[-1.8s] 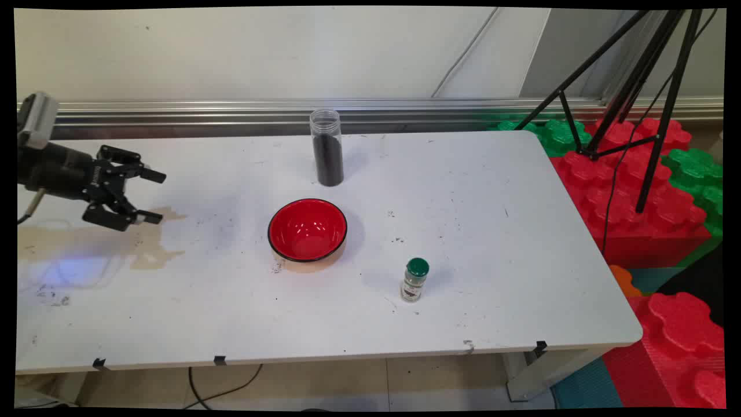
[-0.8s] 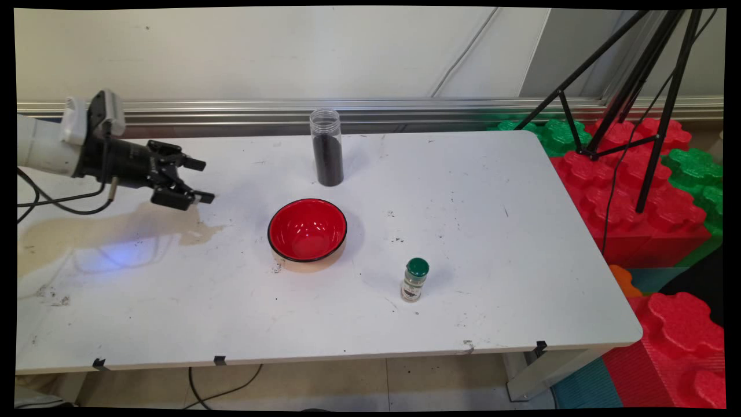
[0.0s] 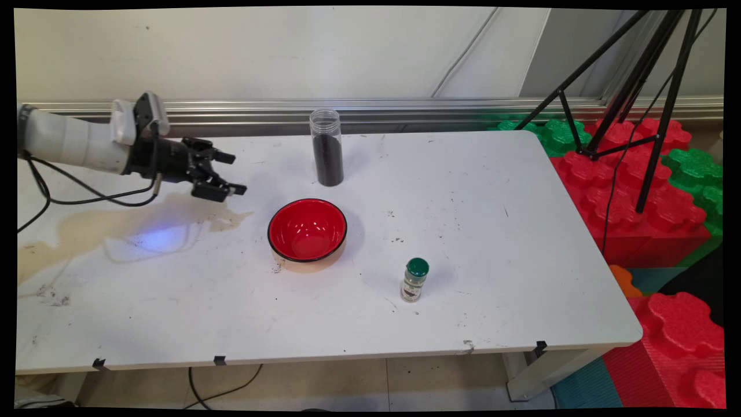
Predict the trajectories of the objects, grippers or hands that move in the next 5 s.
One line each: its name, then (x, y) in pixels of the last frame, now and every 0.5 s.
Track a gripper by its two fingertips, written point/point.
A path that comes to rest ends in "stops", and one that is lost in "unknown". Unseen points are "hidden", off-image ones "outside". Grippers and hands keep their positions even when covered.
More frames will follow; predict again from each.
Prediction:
black two-finger gripper: (235, 159)/(245, 190) (252, 155)/(261, 185) (268, 151)/(277, 180) (284, 147)/(292, 175) (296, 149)/(304, 175) (307, 152)/(315, 176) (319, 150)/(326, 175) (330, 148)/(336, 173) (337, 148)/(342, 168) (338, 149)/(343, 164) (332, 145)/(336, 162)

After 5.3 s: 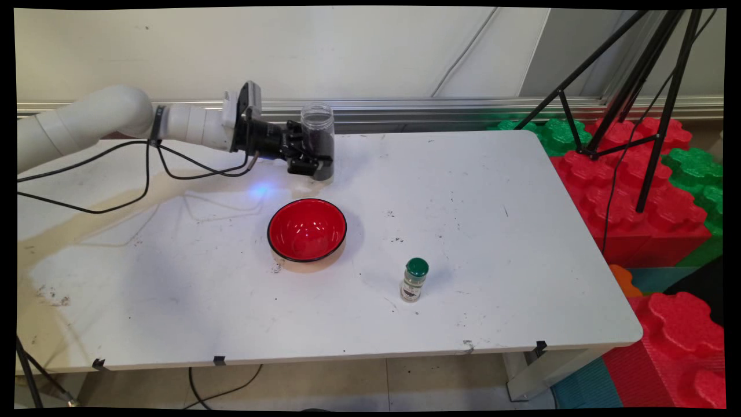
clear jar of dark grains: (320, 144) (308, 144) (303, 147) (301, 151) (299, 155) (298, 159) (296, 163) (297, 164) (299, 162) (302, 159) (303, 157)
black two-finger gripper: (328, 141)/(331, 161) (317, 140)/(318, 165) (313, 141)/(311, 169) (311, 143)/(308, 172) (310, 144)/(305, 174) (309, 146)/(303, 175) (308, 147)/(300, 177) (309, 146)/(300, 174) (311, 141)/(302, 166) (314, 136)/(305, 158) (316, 132)/(306, 153)

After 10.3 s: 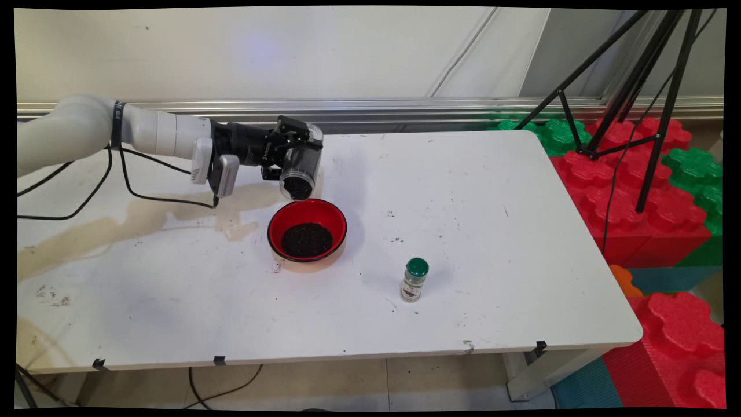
clear jar of dark grains: (303, 161) (301, 157) (302, 147) (308, 132) (315, 119) (324, 112) (325, 116) (326, 120) (323, 130) (322, 138) (321, 145)
black two-finger gripper: (317, 140)/(307, 164) (314, 137)/(307, 167) (315, 132)/(308, 163) (318, 121)/(314, 153) (325, 116)/(324, 142) (333, 114)/(334, 135) (333, 121)/(337, 138) (333, 128)/(339, 141) (331, 137)/(337, 148) (330, 144)/(336, 155) (329, 148)/(335, 161)

